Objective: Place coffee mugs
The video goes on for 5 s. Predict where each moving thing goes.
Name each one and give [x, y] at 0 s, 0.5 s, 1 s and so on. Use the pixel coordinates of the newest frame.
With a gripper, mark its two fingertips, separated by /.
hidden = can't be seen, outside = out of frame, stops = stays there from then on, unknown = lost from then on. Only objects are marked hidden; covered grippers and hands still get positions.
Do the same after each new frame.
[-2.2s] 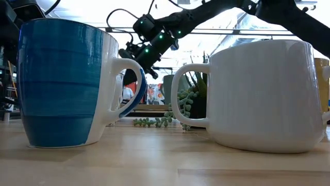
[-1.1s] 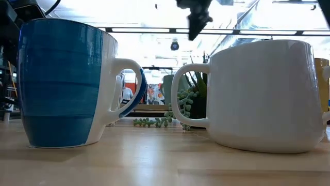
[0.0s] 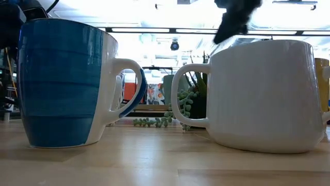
sage green mug: [176, 89] [176, 89] [176, 89] [176, 89] [174, 89] [172, 89] [166, 89] [160, 89] [152, 89] [147, 90] [143, 90]
robot's left gripper: [47, 49]/[37, 34] [46, 49]/[36, 34] [35, 47]/[22, 30] stops
robot's right gripper: [213, 44]/[214, 44] [192, 65]/[193, 66] [194, 76]/[195, 76] [196, 77]/[197, 77] [192, 79]/[192, 79] [185, 84]/[185, 84] [181, 84]/[181, 84] [175, 82]/[175, 82] [166, 89]/[166, 89] [165, 88]/[165, 88] [158, 84]/[158, 84]

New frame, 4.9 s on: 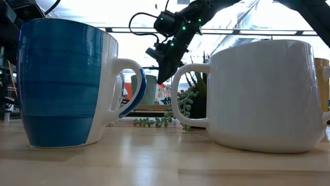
robot's left gripper: [35, 47]/[21, 31] [35, 47]/[21, 31] [35, 47]/[21, 31] [35, 47]/[21, 31] [35, 48]/[21, 32] [35, 48]/[21, 31] [35, 48]/[23, 31] [40, 49]/[30, 33] [49, 50]/[41, 35] outside outside
robot's right gripper: [158, 84]/[158, 84] [154, 81]/[154, 81] [158, 84]/[158, 84] [169, 56]/[169, 56] [220, 25]/[220, 25] outside [256, 16]/[256, 16] [265, 10]/[265, 10] outside [261, 9]/[261, 9] [260, 13]/[260, 13]

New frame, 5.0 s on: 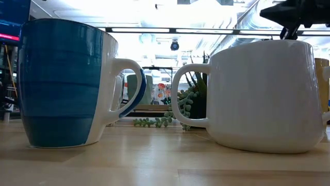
red and white mug: hidden hidden hidden hidden hidden hidden [45, 2] [109, 18] [113, 51] [108, 64] [108, 71]
robot's left gripper: outside outside outside outside outside outside outside [113, 21]/[113, 20] [118, 54]/[118, 54] [113, 58]/[113, 58] [112, 67]/[111, 67]
robot's right gripper: [260, 13]/[260, 13] [261, 32]/[261, 32] [266, 34]/[266, 34] [268, 33]/[268, 33] [268, 33]/[268, 33] [268, 35]/[268, 35] [265, 32]/[265, 32] [265, 30]/[265, 30] [267, 29]/[267, 29] stops

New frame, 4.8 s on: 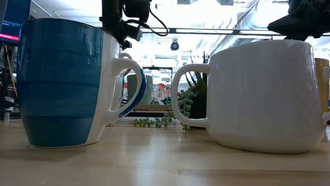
red and white mug: [107, 68] [109, 75] [108, 78] [103, 82] [103, 83] stops
robot's left gripper: [113, 63]/[113, 63] [112, 70]/[112, 70] [113, 71]/[113, 71] [110, 79]/[110, 79] [115, 77]/[115, 77] [114, 77]/[114, 77] [114, 77]/[113, 77] [115, 77]/[113, 77] [115, 78]/[112, 77] [116, 78]/[111, 77] [119, 75]/[114, 74]

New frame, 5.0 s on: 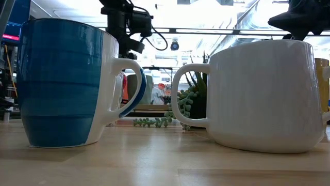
robot's left gripper: [119, 75]/[114, 74] [120, 65]/[115, 64] [109, 50]/[105, 47] [78, 1]/outside outside outside outside outside outside outside outside
robot's right gripper: [269, 22]/[269, 22] [269, 23]/[269, 23] [270, 26]/[270, 26] [270, 31]/[270, 31] [263, 14]/[263, 14] outside outside [124, 21]/[131, 30] [112, 64]/[121, 69] [108, 76]/[118, 80] [107, 87]/[117, 90]

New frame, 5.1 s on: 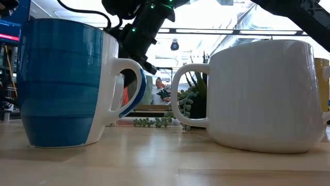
grey and white patterned mug: [105, 100] [99, 87] [102, 29] [148, 35] [152, 64] [146, 75] [145, 77] [145, 78] [146, 80] [145, 82] [143, 84]
robot's right gripper: [107, 87]/[116, 90] [106, 86]/[107, 86] [100, 31]/[100, 31] [163, 29]/[163, 29] [162, 58]/[162, 58] [153, 67]/[153, 67] [154, 72]/[154, 72] [154, 72]/[154, 72] [155, 74]/[155, 74] [154, 74]/[155, 75] [149, 72]/[154, 74]

